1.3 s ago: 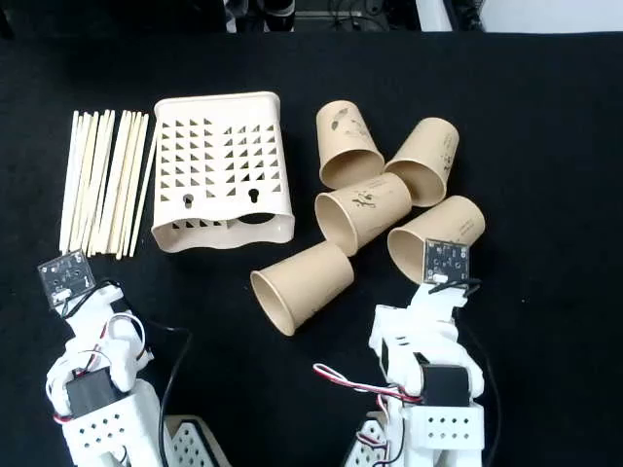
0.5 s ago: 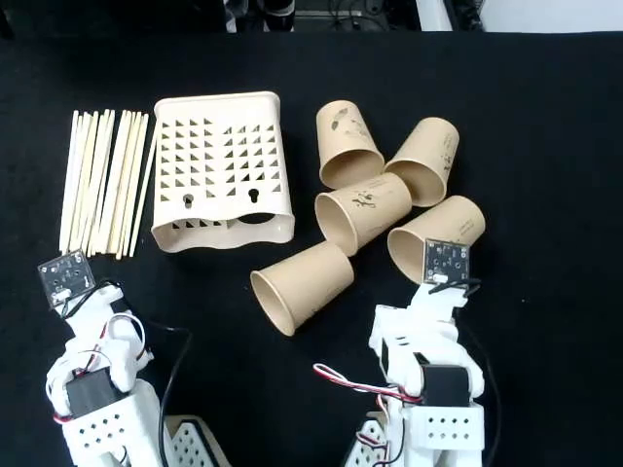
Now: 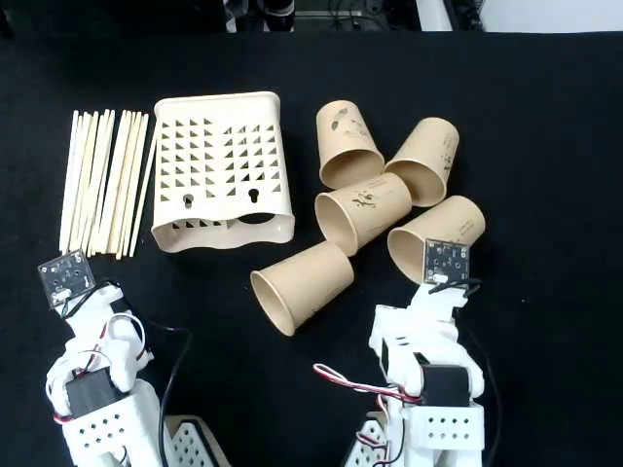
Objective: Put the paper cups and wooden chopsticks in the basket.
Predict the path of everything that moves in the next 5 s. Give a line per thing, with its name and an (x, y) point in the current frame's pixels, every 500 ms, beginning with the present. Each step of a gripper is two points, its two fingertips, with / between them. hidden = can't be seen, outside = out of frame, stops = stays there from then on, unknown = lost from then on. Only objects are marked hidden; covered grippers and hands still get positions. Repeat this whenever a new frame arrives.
beige plastic basket: (222, 170) (222, 170) (222, 170) (222, 170) (222, 170) (227, 169) (230, 166) (225, 162) (227, 160) (233, 160) (239, 160)
left gripper: (105, 311)/(113, 307) (116, 293)/(135, 283) (127, 274)/(158, 259) (138, 255)/(180, 234) (143, 243)/(182, 229) (153, 227)/(178, 221) (160, 210)/(172, 207) (149, 184)/(163, 179) (130, 173)/(153, 165) (110, 176)/(146, 163) (91, 179)/(139, 160)
right gripper: (413, 306)/(421, 307) (407, 307)/(415, 308) (402, 309)/(409, 308) (396, 310)/(404, 308) (396, 310)/(404, 308) (396, 310)/(404, 308) (396, 310)/(404, 308) (396, 310)/(404, 308) (398, 308)/(406, 306) (401, 305)/(409, 303) (404, 301)/(412, 300)

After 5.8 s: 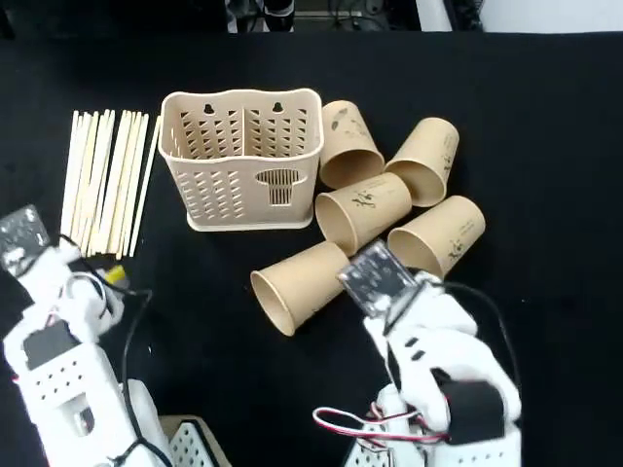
brown paper cup: (302, 287) (302, 287) (302, 287) (291, 278) (278, 251) (259, 194) (272, 135) (284, 77) (266, 101) (279, 135) (279, 135)
left gripper: (84, 287)/(123, 269) (98, 303)/(133, 285) (101, 303)/(132, 281) (105, 301)/(137, 281) stops
right gripper: (380, 307)/(388, 303) (325, 293)/(338, 279) (284, 292)/(306, 265) (295, 276)/(307, 259) (296, 238)/(304, 228) (283, 165)/(293, 159) (297, 120)/(307, 115) (311, 74)/(321, 72) (294, 91)/(304, 89) (295, 95)/(334, 84) (327, 148)/(355, 123)

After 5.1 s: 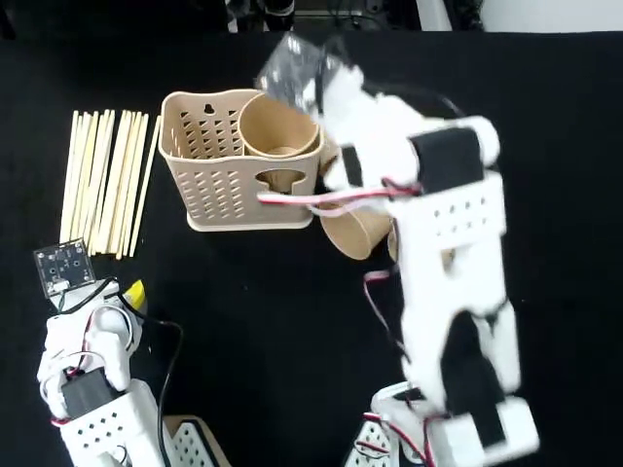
brown paper cup: (366, 213) (366, 213) (366, 211) (363, 210) (360, 210) (350, 224) (321, 176) (292, 129) (283, 112) (286, 116) (279, 121)
right gripper: (333, 159)/(359, 130) (359, 234)/(386, 203) (361, 233)/(389, 198) (363, 227)/(383, 204) (366, 220)/(375, 213) (365, 221)/(374, 215) (340, 165)/(349, 160) (316, 109)/(325, 105) (309, 94)/(319, 90) (312, 105)/(322, 101) (298, 100)/(317, 95)

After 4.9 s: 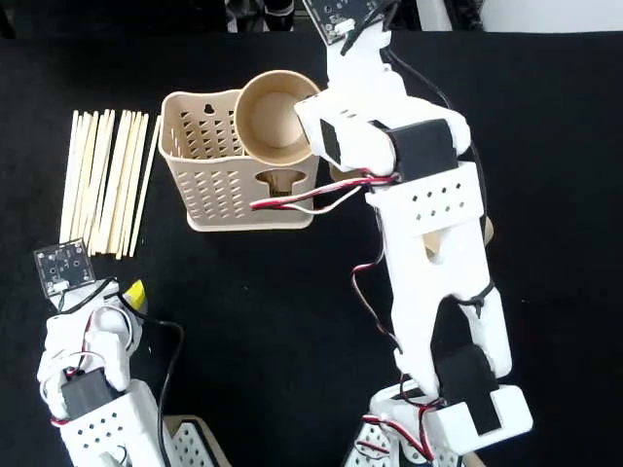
brown paper cup: (444, 248) (444, 248) (444, 248) (444, 248) (444, 248) (437, 239) (437, 238) (437, 241) (436, 244) (436, 246) (406, 258)
right gripper: (307, 107)/(317, 103) (266, 71)/(317, 60) (356, 123)/(394, 91) (438, 186)/(461, 143) (443, 246)/(465, 204) (437, 244)/(465, 201) (435, 244)/(443, 235) (436, 246)/(444, 237) (438, 247)/(446, 239) (439, 249)/(447, 240) (426, 261)/(435, 254)

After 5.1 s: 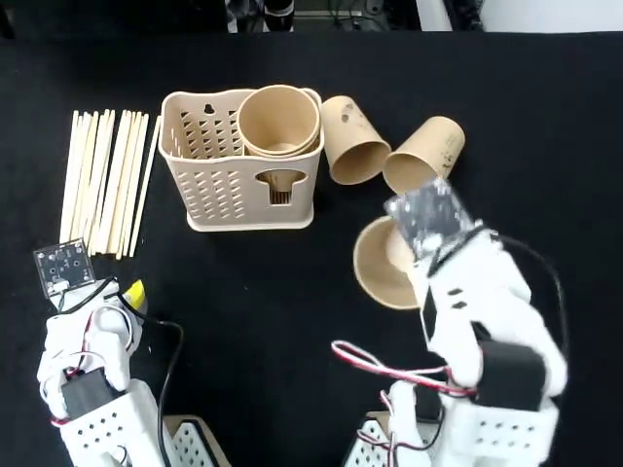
brown paper cup: (400, 261) (334, 152) (274, 99) (276, 110) (278, 121) stops
brown paper cup: (424, 161) hidden hidden hidden (424, 161) (424, 161) (424, 161) (430, 161) (428, 162) (368, 138) (310, 122)
right gripper: (423, 264)/(432, 257) (364, 129)/(375, 125) (300, 82)/(311, 78) (337, 89)/(361, 72) (374, 96)/(411, 65) (421, 148)/(451, 113) (425, 170)/(451, 138) (435, 164)/(449, 147) (447, 152)/(456, 144) (396, 113)/(406, 107) (337, 93)/(347, 87)

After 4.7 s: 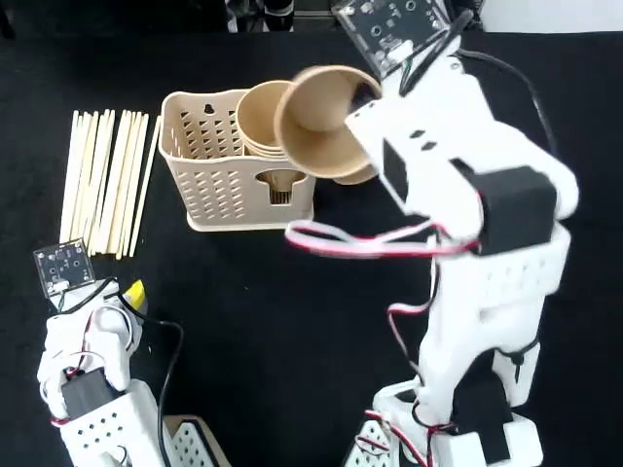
brown paper cup: (330, 121) (297, 123) (284, 115) (278, 109) (275, 113) (277, 118) stops
right gripper: (359, 91)/(370, 85) (322, 94)/(332, 88) (307, 91)/(341, 67) (278, 74)/(329, 49) (296, 97)/(343, 68) (358, 151)/(399, 104) (378, 177)/(421, 123) (382, 189)/(428, 134) (369, 172)/(406, 137) (369, 163)/(387, 147) (372, 161)/(381, 155)

